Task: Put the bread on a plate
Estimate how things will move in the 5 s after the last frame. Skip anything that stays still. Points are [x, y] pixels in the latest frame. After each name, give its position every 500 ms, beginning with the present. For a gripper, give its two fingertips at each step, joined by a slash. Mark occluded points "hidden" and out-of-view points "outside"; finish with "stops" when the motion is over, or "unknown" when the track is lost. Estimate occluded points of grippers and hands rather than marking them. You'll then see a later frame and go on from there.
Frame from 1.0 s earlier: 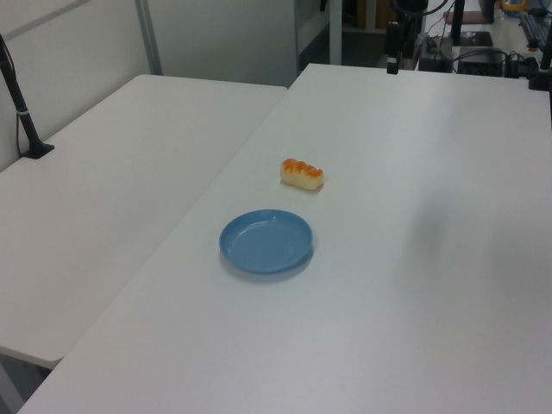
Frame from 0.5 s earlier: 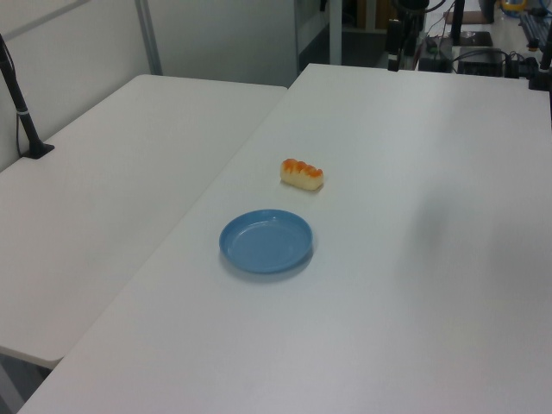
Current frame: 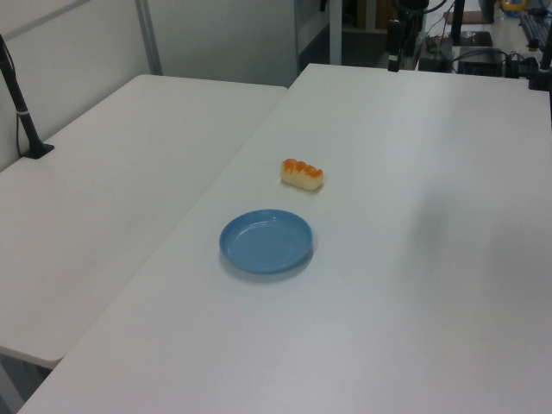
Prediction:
bread roll: [302, 174] [302, 174] [302, 174] [302, 174] [302, 174] [298, 170] [270, 177] [267, 225] [271, 240] stops
gripper: [407, 56]/[393, 71] [386, 58]/[372, 73] [340, 90]/[320, 102] [317, 136]/[298, 150] [316, 164]/[299, 179] [306, 172]/[301, 177] [279, 172]/[275, 177] [275, 226]/[269, 234] [280, 210]/[264, 231] [348, 127]/[330, 147] [380, 92]/[367, 111]

